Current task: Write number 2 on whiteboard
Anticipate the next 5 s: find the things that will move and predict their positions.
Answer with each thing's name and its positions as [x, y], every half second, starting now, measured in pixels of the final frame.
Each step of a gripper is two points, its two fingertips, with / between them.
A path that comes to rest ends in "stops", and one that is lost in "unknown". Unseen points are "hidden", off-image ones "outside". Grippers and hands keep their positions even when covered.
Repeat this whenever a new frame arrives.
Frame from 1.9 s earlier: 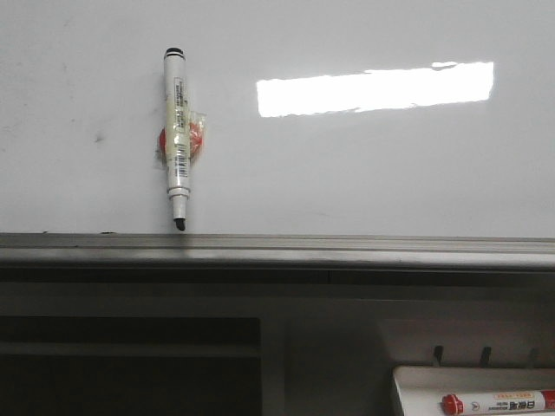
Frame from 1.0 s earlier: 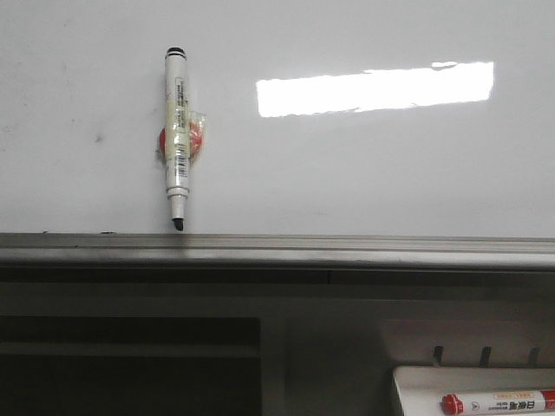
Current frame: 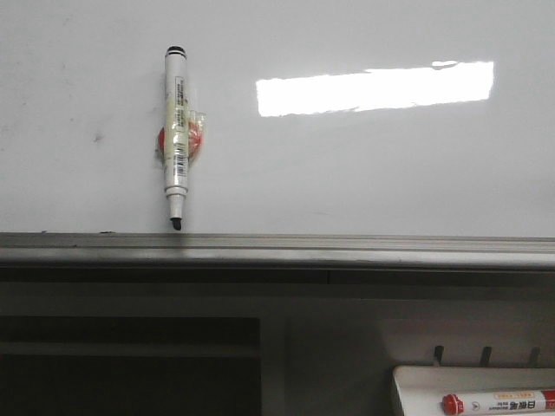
black marker with red magnet: [178, 138] [178, 138] [178, 138] [178, 138] [176, 133] [192, 4] [58, 9] [39, 30] [82, 9] hidden hidden
black robot gripper: outside outside [97, 76]/[43, 102] [188, 164]/[130, 177] [187, 185]/[149, 178] [195, 81]/[147, 57] [103, 33]/[57, 18] [83, 50]/[26, 30] [74, 62]/[17, 39] outside outside

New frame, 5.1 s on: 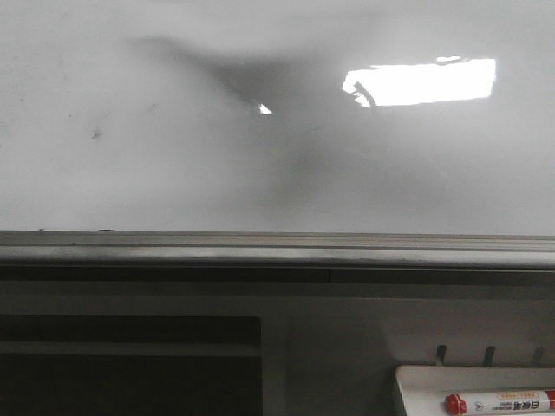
black marker with red magnet: hidden [214, 10] [264, 3] [301, 4] [313, 23] [306, 53] [361, 43] [458, 4] hidden hidden hidden
black robot gripper: outside [221, 9]/[211, 0] outside outside outside [305, 59]/[293, 43] outside outside outside outside outside

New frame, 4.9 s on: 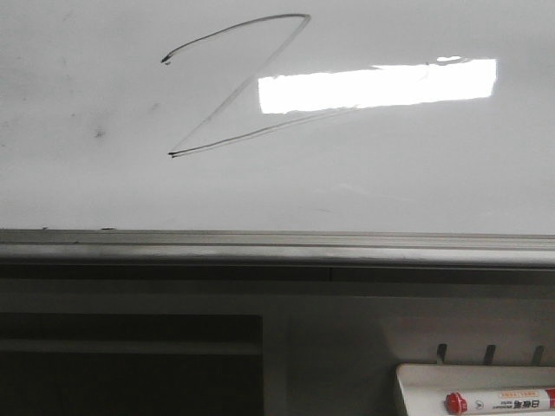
black marker with red magnet: hidden hidden hidden hidden hidden [62, 40] [59, 33] [56, 25] stops

